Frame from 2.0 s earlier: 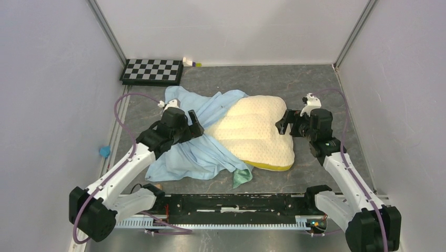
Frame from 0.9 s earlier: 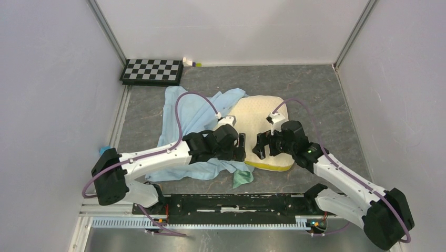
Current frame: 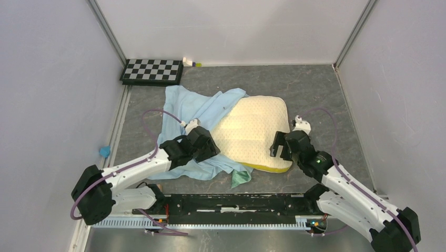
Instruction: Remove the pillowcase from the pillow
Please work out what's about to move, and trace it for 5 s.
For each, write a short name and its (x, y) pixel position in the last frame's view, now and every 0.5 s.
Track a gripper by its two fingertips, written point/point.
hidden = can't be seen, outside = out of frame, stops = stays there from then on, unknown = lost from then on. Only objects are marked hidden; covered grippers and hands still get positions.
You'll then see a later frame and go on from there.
cream pillow with yellow edge: (247, 132) (246, 134) (248, 130) (263, 114) (271, 115) (270, 116) (270, 116) (270, 117) (276, 120) (276, 123) (273, 122)
light blue pillowcase: (196, 136) (196, 136) (199, 135) (216, 133) (224, 129) (223, 128) (222, 128) (223, 126) (222, 124) (218, 127) (217, 125)
robot's left gripper: (209, 154)/(219, 150) (202, 154)/(218, 146) (200, 150)/(200, 150) (185, 145)/(186, 145) (194, 158)/(210, 153) (192, 168)/(212, 169) (195, 166)/(214, 167) (199, 162)/(199, 162) (158, 141)/(158, 141) (153, 137)/(161, 126) (194, 138)/(211, 135)
robot's right gripper: (271, 148)/(291, 151) (269, 155)/(284, 160) (278, 150)/(279, 151) (303, 116)/(303, 116) (305, 120)/(305, 120) (302, 121)/(302, 122) (301, 122)/(302, 122) (303, 124)/(303, 125) (319, 127)/(320, 128) (320, 130)/(321, 130) (309, 130)/(309, 130)

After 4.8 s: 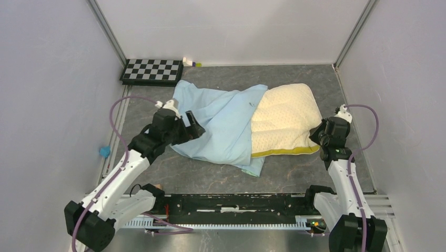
cream pillow with yellow edge: (274, 122) (271, 122) (270, 122) (270, 122) (271, 124) (270, 131) (269, 134) (269, 133) (268, 132) (268, 132) (279, 131)
light blue pillowcase: (220, 125) (213, 125) (210, 125) (210, 125) (208, 123) (200, 123) (195, 127) (193, 128) (192, 128) (192, 128) (200, 125)
robot's left gripper: (186, 135)/(203, 130) (189, 143)/(207, 140) (172, 151)/(185, 139) (184, 151)/(187, 147) (167, 134)/(167, 134) (147, 136)/(147, 136) (151, 133)/(161, 118) (179, 122)/(196, 115) (181, 125)/(199, 120) (179, 123)/(186, 120) (176, 126)/(176, 126)
robot's right gripper: (312, 130)/(313, 131) (308, 131)/(308, 131) (308, 131)/(309, 131) (308, 130)/(308, 130) (317, 134)/(317, 134) (324, 139)/(324, 139) (312, 124)/(329, 135) (306, 110)/(327, 119) (284, 110)/(306, 115) (256, 130)/(275, 129) (266, 128)/(284, 130)

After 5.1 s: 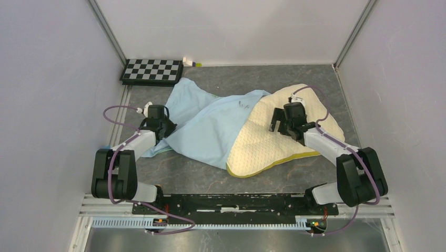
cream pillow with yellow edge: (281, 131) (282, 131) (283, 131) (283, 131) (278, 132) (273, 132) (278, 129) (282, 126) (294, 119) (313, 109) (305, 95)
light blue pillowcase: (201, 124) (205, 123) (205, 123) (204, 123) (191, 120) (188, 120) (190, 121) (192, 121) (199, 123) (209, 123) (183, 118)
robot's left gripper: (175, 127)/(175, 127) (183, 119)/(199, 113) (189, 122)/(204, 118) (191, 119)/(191, 119) (160, 119)/(160, 119) (152, 118)/(152, 118) (157, 117)/(157, 117) (157, 118)/(157, 118) (155, 120)/(155, 120) (150, 119)/(150, 119) (138, 71)/(138, 71)
robot's right gripper: (272, 126)/(290, 130) (274, 127)/(293, 130) (274, 126)/(293, 130) (276, 127)/(295, 130) (292, 125)/(309, 134) (285, 125)/(302, 129) (239, 138)/(256, 126) (236, 142)/(243, 135) (270, 118)/(270, 118) (302, 102)/(302, 102) (285, 70)/(297, 70)

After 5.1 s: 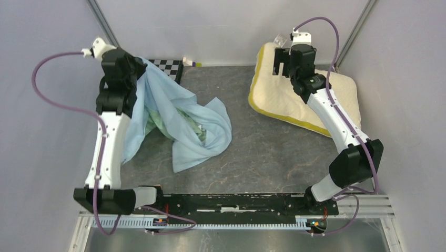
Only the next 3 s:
light blue pillowcase: (178, 117) (184, 93) (199, 95) stops
robot's left gripper: (140, 59)/(140, 59) (178, 32)/(187, 25) (171, 83)/(190, 79) (170, 124)/(188, 122) (160, 127)/(178, 125) (161, 120)/(179, 120) (159, 121)/(178, 120)
robot's right gripper: (278, 65)/(300, 65) (278, 69)/(301, 66) (287, 110)/(309, 107) (286, 127)/(307, 124) (292, 122)/(314, 121) (299, 121)/(321, 122) (300, 121)/(321, 122)

